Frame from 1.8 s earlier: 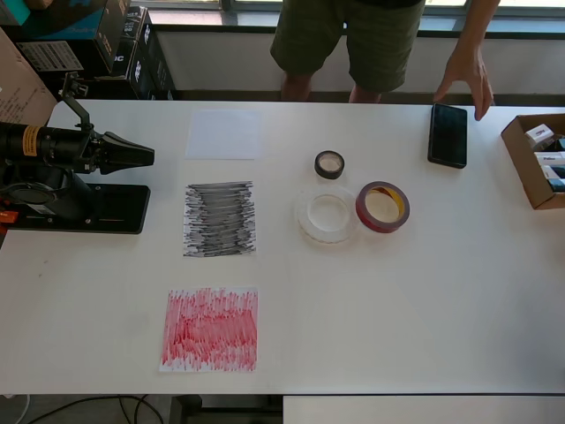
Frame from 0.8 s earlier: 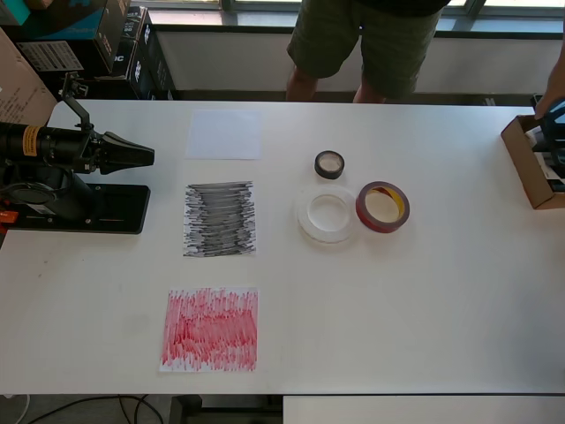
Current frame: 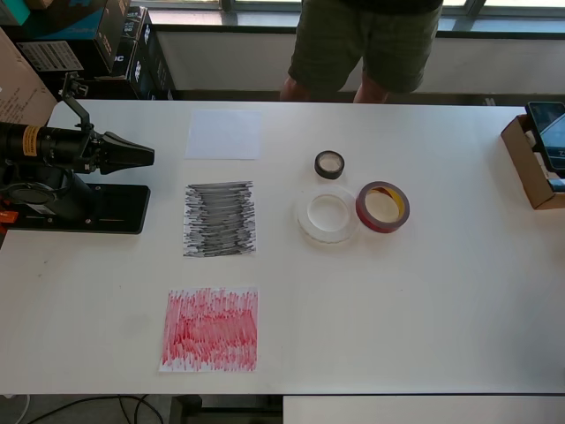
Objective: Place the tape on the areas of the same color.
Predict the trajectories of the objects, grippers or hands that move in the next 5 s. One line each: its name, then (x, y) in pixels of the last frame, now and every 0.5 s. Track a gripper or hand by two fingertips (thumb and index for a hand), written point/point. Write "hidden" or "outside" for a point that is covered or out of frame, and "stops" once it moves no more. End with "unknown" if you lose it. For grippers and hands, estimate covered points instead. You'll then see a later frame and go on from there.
robot's right gripper: (153, 155)/(153, 155) (153, 155)/(153, 155) (153, 155)/(153, 155) (153, 155)/(153, 155) (153, 155)/(153, 155) (153, 155)/(153, 155) (148, 145)/(147, 145) (137, 110)/(136, 110) (175, 104)/(175, 105) (216, 148)/(218, 150) (269, 148)/(272, 150)

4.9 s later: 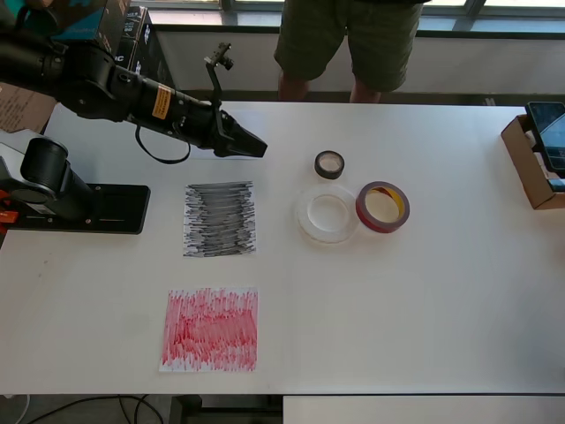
red tape roll: (382, 207) (382, 207) (382, 207) (382, 207) (382, 207) (382, 207) (382, 207) (382, 207) (383, 208) (385, 215) (381, 219)
hand on the right: outside outside outside (429, 20)/(432, 33) (400, 32)/(404, 45) (457, 59)/(461, 67) (446, 52)/(448, 60) (452, 55)/(454, 62) (448, 60)/(452, 67) (445, 54)/(448, 62) (446, 55)/(450, 64)
hand on the left: outside outside outside outside (281, 9)/(273, 5) outside (334, 5)/(328, 8) stops
robot's right gripper: (260, 147)/(263, 149) (291, 162)/(294, 164) (331, 166)/(335, 169) (363, 178)/(367, 180) (364, 195)/(369, 199) (363, 190)/(370, 194) (363, 188)/(370, 193) (360, 194)/(367, 198) (361, 191)/(372, 197) (369, 194)/(378, 199) (370, 200)/(375, 204)

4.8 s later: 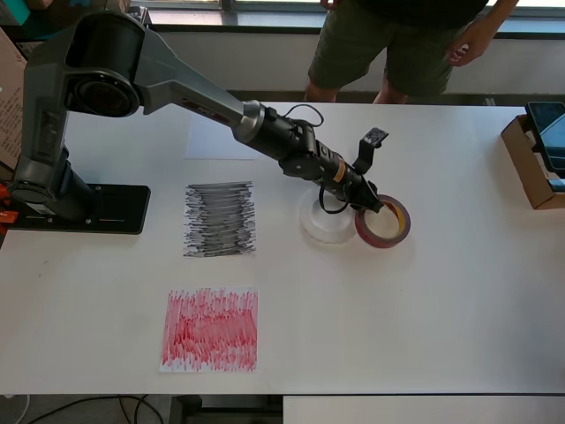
red tape roll: (382, 221) (379, 217) (373, 188) (306, 201) (235, 246) (189, 292) (172, 320) (194, 316) (203, 321) (210, 324) (211, 325)
robot's right gripper: (370, 200)/(375, 204) (367, 197)/(372, 200) (360, 165)/(366, 168) (296, 174)/(300, 178) (234, 213)/(235, 218) (196, 260)/(194, 267) (188, 290)/(186, 298) (208, 286)/(207, 294) (214, 288)/(213, 296) (218, 292)/(218, 300) (217, 294)/(217, 299)

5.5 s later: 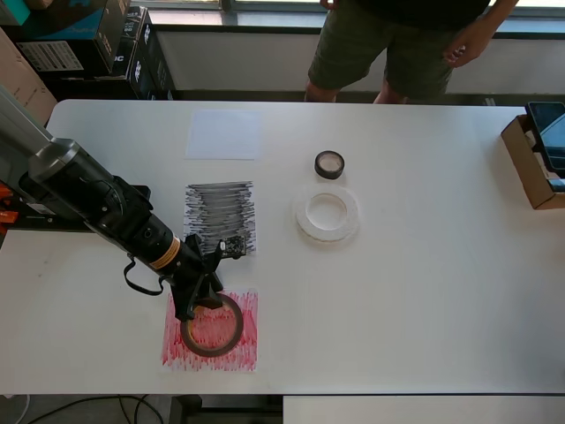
red tape roll: (212, 325) (213, 327) (215, 329) (215, 329) (215, 329) (215, 329) (201, 307) (209, 237) (211, 219) stops
hand on the right: (443, 56)/(448, 65) (444, 57)/(449, 66) (444, 57)/(449, 67) (448, 62)/(452, 71) (423, 57)/(428, 67) (325, 2)/(329, 5) outside outside (333, 11)/(336, 19) (328, 10)/(333, 18) (327, 6)/(331, 13)
hand on the left: (335, 7)/(328, 10) (335, 8)/(329, 11) (335, 8)/(329, 11) (336, 9)/(329, 13) (245, 15)/(240, 24) (178, 261)/(168, 270) (185, 299)/(168, 318) (178, 189)/(168, 200) (202, 3)/(196, 5) (206, 8)/(202, 14) (211, 7)/(206, 12)
robot's right gripper: (217, 291)/(217, 301) (227, 294)/(227, 305) (245, 253)/(248, 261) (262, 204)/(267, 210) (280, 196)/(291, 206) (327, 189)/(340, 198) (301, 198)/(314, 207) (279, 197)/(292, 206) (298, 196)/(311, 205) (295, 204)/(307, 214) (298, 215)/(302, 217)

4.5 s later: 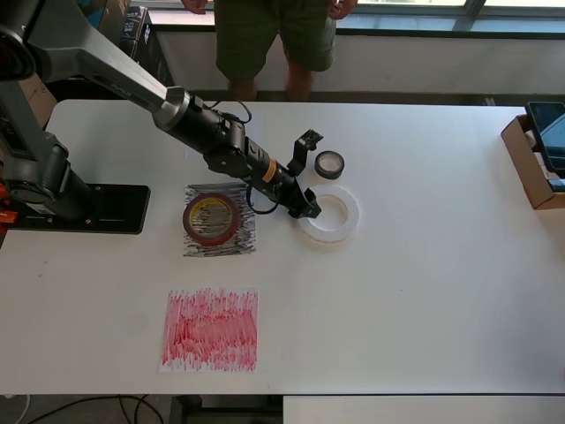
white tape roll: (328, 214) (332, 219) (331, 225) (309, 231) (300, 234) (300, 234) (302, 236) (303, 237) stops
hand on the left: (206, 8)/(202, 14) (211, 7)/(206, 12) (215, 7)/(208, 11) stops
robot's right gripper: (295, 204)/(307, 214) (298, 215)/(302, 217) (294, 217)/(297, 220) (277, 191)/(277, 191) (275, 208)/(277, 211) (271, 213)/(279, 224) (272, 221)/(279, 232) (281, 211)/(291, 220) (288, 206)/(301, 211) (279, 217)/(291, 223) (272, 223)/(280, 227)

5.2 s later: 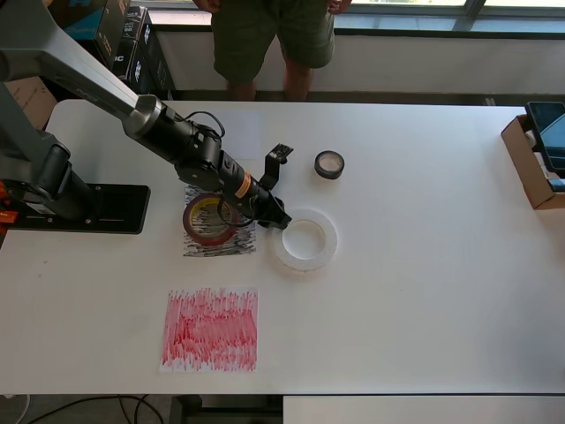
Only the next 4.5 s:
robot's right gripper: (273, 224)/(277, 226) (277, 223)/(281, 226) (278, 224)/(280, 227) (277, 194)/(277, 194) (274, 196)/(274, 196) (281, 193)/(281, 193) (279, 209)/(287, 217) (277, 212)/(287, 223) (272, 208)/(286, 214) (274, 218)/(291, 215)

